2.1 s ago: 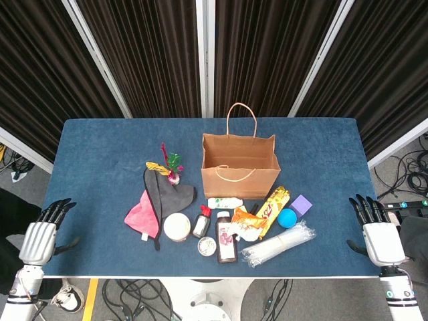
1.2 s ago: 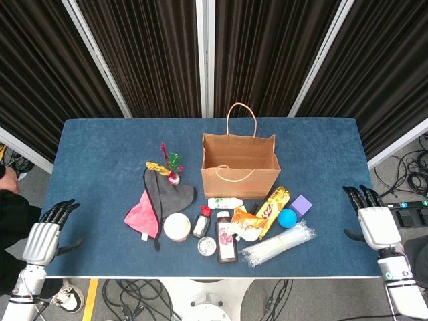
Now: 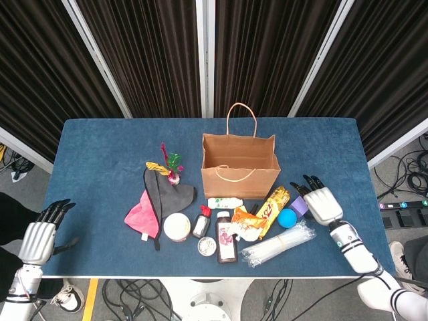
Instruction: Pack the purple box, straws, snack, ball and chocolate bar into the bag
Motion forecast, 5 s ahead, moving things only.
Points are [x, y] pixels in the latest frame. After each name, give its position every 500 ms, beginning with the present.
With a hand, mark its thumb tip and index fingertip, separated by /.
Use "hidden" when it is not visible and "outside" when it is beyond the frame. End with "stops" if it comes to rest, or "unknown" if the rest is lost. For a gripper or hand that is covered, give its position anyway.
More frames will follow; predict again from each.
purple box: [300, 206] [297, 207] [301, 201] [302, 174] [273, 156] [235, 167] hidden hidden hidden hidden hidden
right robot hand: [302, 214]/[290, 183] [300, 214]/[288, 185] [305, 209]/[293, 182] [307, 186]/[297, 154] [281, 167]/[268, 129] [254, 166]/[237, 124] [281, 176]/[269, 132] [306, 233]/[290, 202] [296, 255]/[278, 233] [287, 258]/[271, 237] [283, 255]/[271, 237]

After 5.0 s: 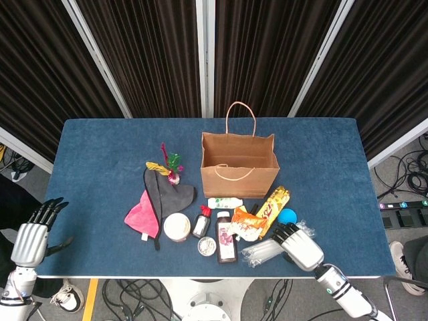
clear pack of straws: [278, 244] [279, 243] [282, 238] [252, 187] [206, 157] [215, 144] [215, 151] stops
right robot hand: [284, 255]/[272, 237] [282, 252]/[271, 235] [285, 248]/[276, 229] [264, 201]/[251, 176] [209, 169]/[208, 143] [215, 156]/[217, 131] [218, 157]/[221, 116] [235, 185]/[228, 143] [266, 233]/[248, 201] [261, 241]/[245, 212] [252, 234]/[240, 212]

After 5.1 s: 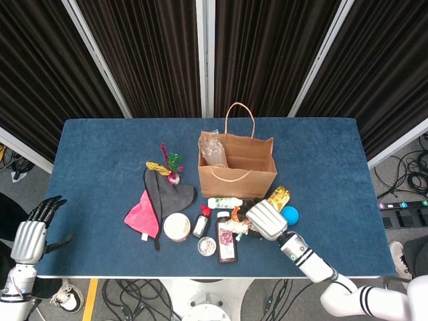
orange and white snack packet: [241, 223] [243, 207] [242, 167] hidden hidden hidden hidden hidden hidden hidden hidden
left robot hand: [72, 235]/[67, 200] [78, 235]/[73, 200] [79, 234]/[75, 200] [79, 234]/[74, 199] [80, 233]/[77, 199] [82, 234]/[79, 200] [82, 235]/[78, 200] [80, 236]/[76, 201] [77, 236]/[74, 201] [77, 235]/[73, 201] [75, 232]/[71, 197]
right robot hand: [249, 232]/[238, 212] [254, 221]/[242, 201] [251, 184]/[243, 162] [241, 162]/[233, 128] [267, 175]/[264, 135] [300, 204]/[306, 169] [304, 221]/[315, 190] [295, 226]/[305, 197] [285, 227]/[294, 198] [281, 226]/[287, 199] [280, 222]/[285, 200]

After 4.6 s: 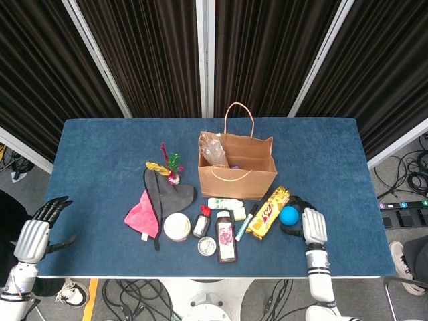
blue ball: [289, 215] [289, 215] [291, 211] [294, 205] [294, 170] [262, 155] [252, 164] [254, 174] stops
left robot hand: [77, 235]/[73, 201] [75, 231]/[71, 197] [76, 231]/[73, 197] [78, 231]/[75, 197] [80, 231]/[77, 197] [78, 229]/[75, 195] [79, 228]/[76, 195] [82, 229]/[80, 195] [83, 230]/[81, 196] [79, 231]/[77, 197] [76, 231]/[73, 198]
right robot hand: [280, 226]/[286, 199] [280, 221]/[285, 200] [282, 218]/[287, 198] [284, 213]/[288, 193] [282, 181]/[289, 159] [251, 167]/[255, 137] [243, 163]/[248, 123] [272, 196]/[267, 160] [289, 225]/[270, 201] [281, 229]/[259, 209] [273, 227]/[252, 209]

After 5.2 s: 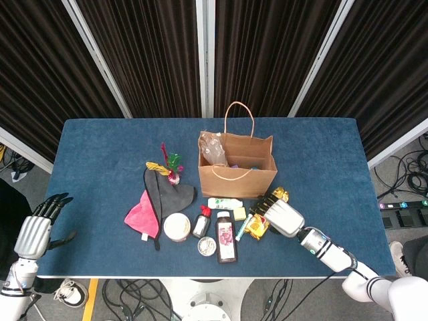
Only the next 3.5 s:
gold-wrapped chocolate bar: [267, 213] [270, 216] [270, 215] [273, 197] [253, 167] [222, 142] [223, 149] [236, 157]
right robot hand: [270, 227]/[250, 209] [271, 230]/[255, 212] [274, 230]/[257, 212] [275, 218]/[262, 197] [253, 187]/[248, 161] [219, 157]/[226, 128] [223, 165]/[225, 131] [234, 169]/[242, 116]

